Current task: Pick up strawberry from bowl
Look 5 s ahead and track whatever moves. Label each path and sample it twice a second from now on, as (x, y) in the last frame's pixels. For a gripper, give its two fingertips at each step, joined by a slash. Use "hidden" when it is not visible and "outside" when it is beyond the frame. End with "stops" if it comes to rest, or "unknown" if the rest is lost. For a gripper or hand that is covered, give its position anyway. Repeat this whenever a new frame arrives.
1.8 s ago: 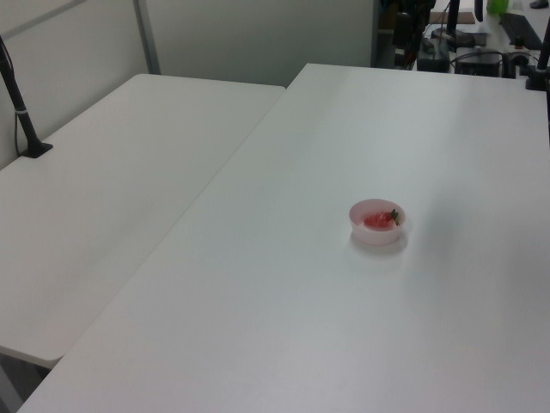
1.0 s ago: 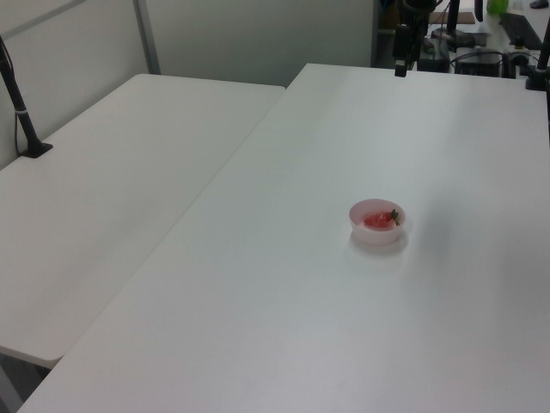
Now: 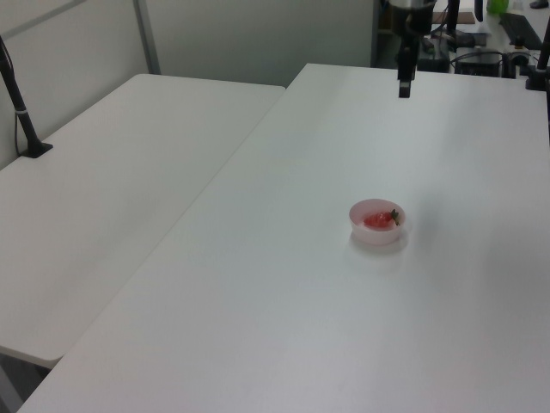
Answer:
red strawberry: (381, 220) (381, 220) (381, 220) (381, 220) (381, 220) (381, 220) (381, 221) (379, 220) (370, 218) (365, 217) (365, 216)
gripper: (409, 82)/(403, 99) (410, 97)/(389, 112) (412, 105)/(386, 119) (414, 116)/(383, 129) (402, 165)/(364, 174) (394, 204)/(365, 213) (389, 215)/(363, 223) (390, 222)/(365, 230) (383, 224)/(371, 229) (378, 221)/(372, 223) (379, 218)/(369, 222)

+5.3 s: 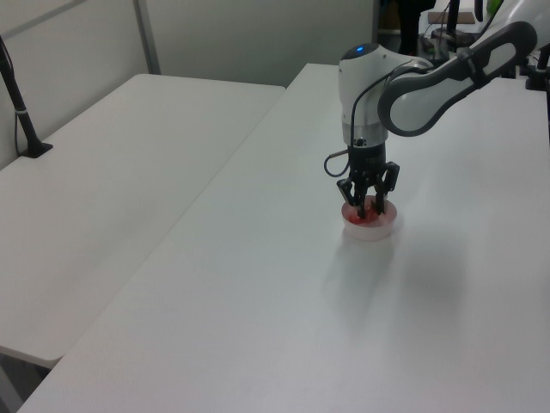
red strawberry: (365, 216) (371, 213) (375, 214) (374, 213) (371, 211) (373, 204) (376, 192) (379, 193) (379, 194) (380, 199) (381, 200)
pink bowl: (369, 218) (369, 216) (372, 216) (373, 215) (372, 214) (374, 208) (376, 195) (376, 194) (376, 197) (377, 200) (377, 202)
gripper: (380, 211)/(363, 217) (388, 211)/(359, 215) (389, 228)/(365, 231) (379, 227)/(375, 228) (370, 215)/(370, 215) (373, 211)/(373, 214) (373, 186)/(384, 205) (371, 177)/(385, 201) (370, 177)/(383, 200) (373, 174)/(384, 198) (374, 190)/(383, 213)

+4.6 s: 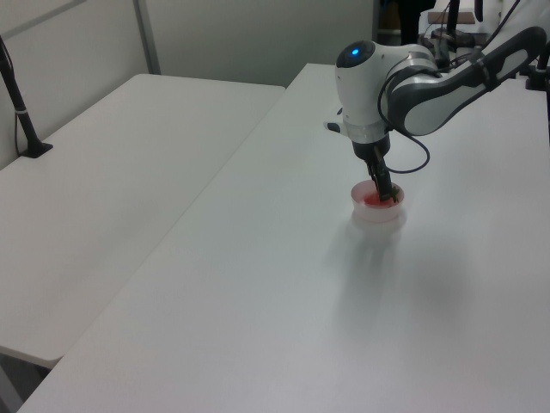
red strawberry: (380, 199) (381, 200) (382, 199) (384, 182) (403, 139) (409, 122) (410, 129) (411, 136) stops
gripper: (374, 175)/(385, 200) (373, 193)/(382, 216) (375, 202)/(380, 213) (376, 185)/(380, 196) (398, 135)/(398, 145) (404, 115)/(402, 125) (406, 132)/(405, 141) (409, 120)/(404, 140) (415, 80)/(404, 97) (410, 64)/(395, 78) (410, 71)/(396, 85)

